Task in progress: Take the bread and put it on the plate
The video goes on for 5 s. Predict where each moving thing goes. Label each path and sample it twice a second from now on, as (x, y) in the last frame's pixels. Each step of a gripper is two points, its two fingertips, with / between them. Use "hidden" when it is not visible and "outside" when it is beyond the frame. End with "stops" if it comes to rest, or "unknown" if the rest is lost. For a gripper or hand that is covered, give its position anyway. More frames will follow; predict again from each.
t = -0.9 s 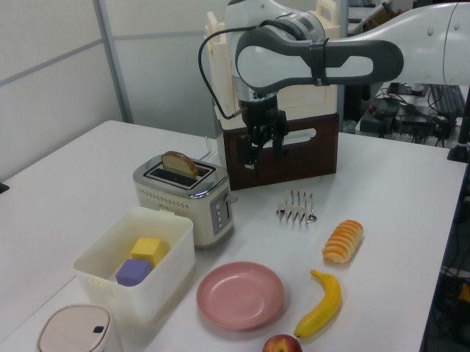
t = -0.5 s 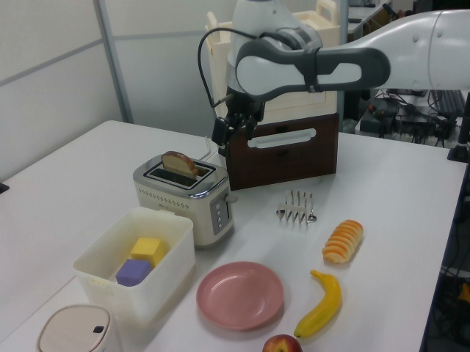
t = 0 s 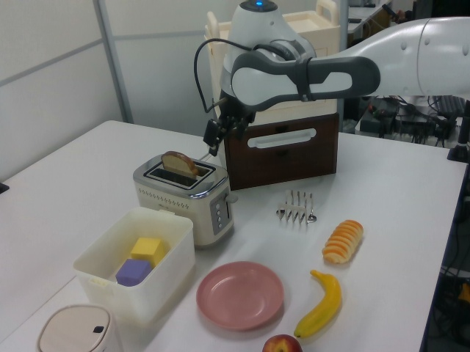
slice of bread: (181, 179) (181, 179) (181, 179) (182, 177) (180, 156) (191, 136) (219, 168) (238, 218) (237, 260) (224, 280) (235, 289)
gripper: (237, 139)/(214, 153) (220, 150)/(196, 165) (206, 154)/(183, 166) (193, 161)/(186, 166) (186, 149)/(183, 150) (193, 110)/(190, 110) (225, 145)/(222, 145) (242, 192)/(239, 192) (239, 231)/(236, 231) (230, 250)/(219, 252) (247, 216)/(222, 229)

